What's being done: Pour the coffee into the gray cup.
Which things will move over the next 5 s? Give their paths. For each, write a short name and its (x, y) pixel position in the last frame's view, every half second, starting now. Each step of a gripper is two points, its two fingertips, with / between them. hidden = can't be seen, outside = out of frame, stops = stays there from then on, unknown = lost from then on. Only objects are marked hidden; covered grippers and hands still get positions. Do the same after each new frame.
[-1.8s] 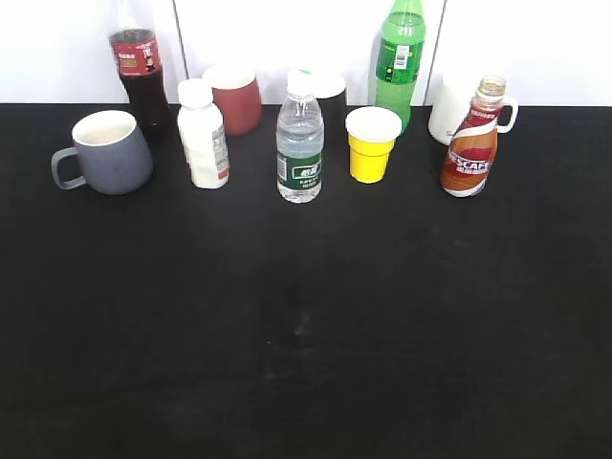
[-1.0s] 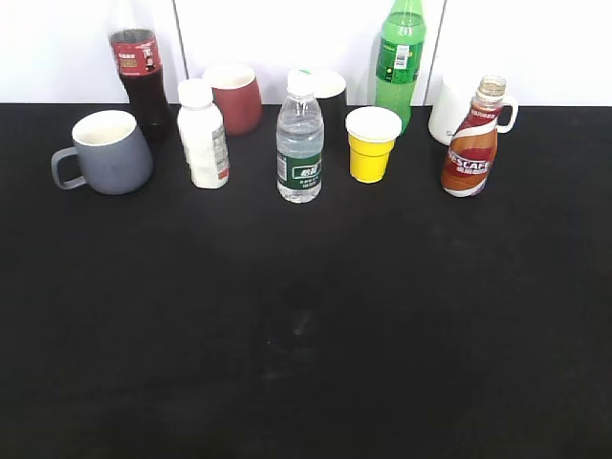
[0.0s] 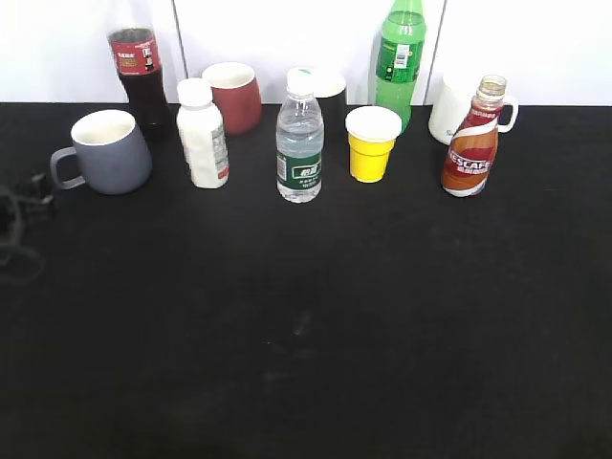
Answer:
gray mug: (108, 153) (106, 152) (83, 150) (133, 173) (224, 210) (231, 213) (231, 207) stops
Nescafe coffee bottle: (472, 142) (472, 142) (472, 142) (472, 142) (472, 142) (472, 142) (472, 142) (474, 142) (474, 140) (470, 131) (428, 62)
robot's left gripper: outside/(44, 183) (37, 166)/(73, 164) (61, 162)/(64, 162) (67, 142)/(71, 143) (189, 176)/(192, 178) (189, 174)/(192, 176) (187, 167)/(191, 169) (186, 162)/(190, 164) stops
robot's right gripper: outside outside outside outside outside outside (560, 131)/outside (475, 165)/(525, 162) (447, 161)/(491, 157) (438, 157)/(470, 151) (438, 52)/(478, 34)

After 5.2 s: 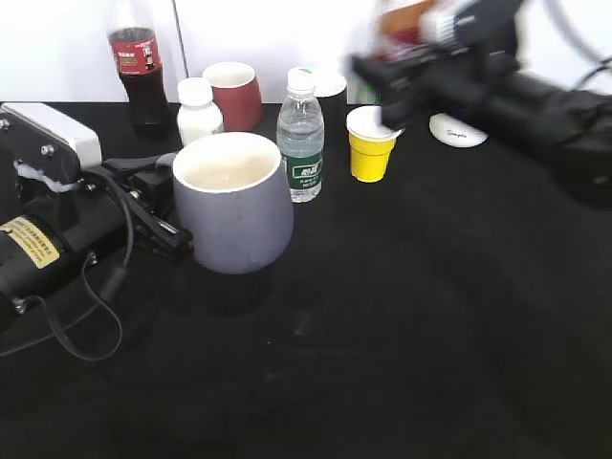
gray mug: (230, 202) (228, 203) (240, 221) (244, 227) stops
Nescafe coffee bottle: (406, 29) (341, 77) (323, 99) (323, 90) (323, 91) (322, 88) (321, 88) (320, 90) (318, 92) stops
robot's left gripper: (186, 162)/(190, 164) (179, 159)/(183, 161) (199, 169)/(203, 171) stops
robot's right gripper: (359, 60)/(397, 34) (308, 130)/(332, 85) (311, 125)/(323, 71) (320, 94)/(329, 38) (323, 88)/(328, 33) (322, 78)/(327, 23) (322, 76)/(327, 22) stops

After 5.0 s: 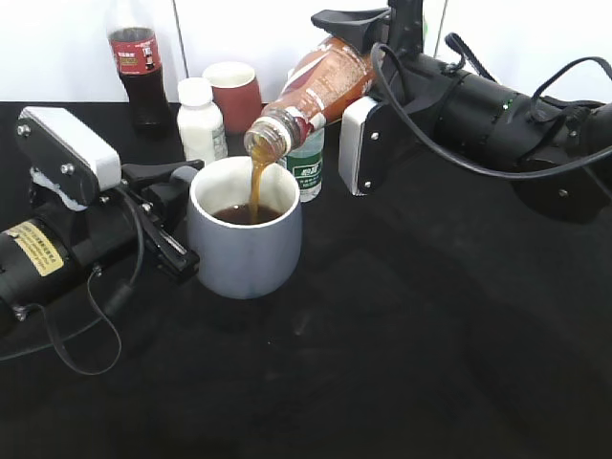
gray mug: (242, 226) (241, 226) (240, 225) (222, 210) (173, 173) (148, 161) (122, 149) (116, 155) stops
Nescafe coffee bottle: (317, 94) (317, 94) (317, 92) (326, 70) (347, 32) (351, 29) (355, 26) (360, 22) (361, 28) (397, 62) (437, 98)
robot's left gripper: (200, 170)/(204, 173) (199, 170)/(203, 173) (198, 170)/(202, 173) (195, 170)/(199, 172) (65, 138)/(70, 139) (31, 119)/(36, 119) (69, 138)/(74, 138) (69, 146)/(83, 147) (28, 171)/(58, 172) (46, 116)/(80, 121) (52, 122)/(85, 126)
robot's right gripper: (324, 73)/(325, 20) (324, 73)/(325, 20) (325, 73)/(324, 20) (302, 87)/(322, 30) (301, 67)/(338, 34) (305, 59)/(344, 32) (305, 59)/(344, 32) (309, 55)/(349, 29) (312, 63)/(351, 38) (398, 55)/(439, 41) (461, 134)/(498, 129)

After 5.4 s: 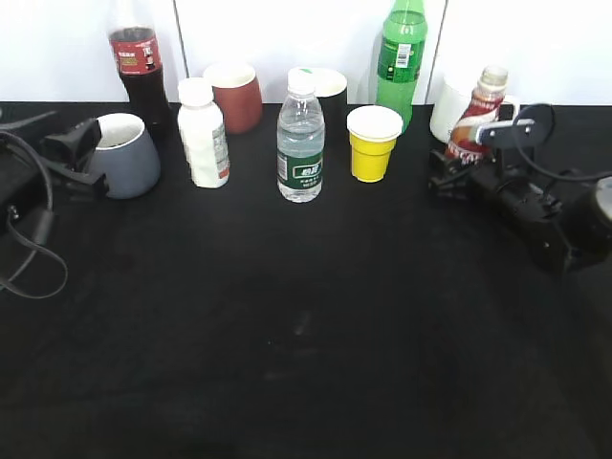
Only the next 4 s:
robot's left gripper: (59, 124)/(91, 129) (66, 128)/(98, 134) (73, 260)/(102, 267) outside outside stops
robot's right gripper: (442, 158)/(475, 154) (456, 186)/(500, 181) (540, 223)/(597, 219) outside outside stops

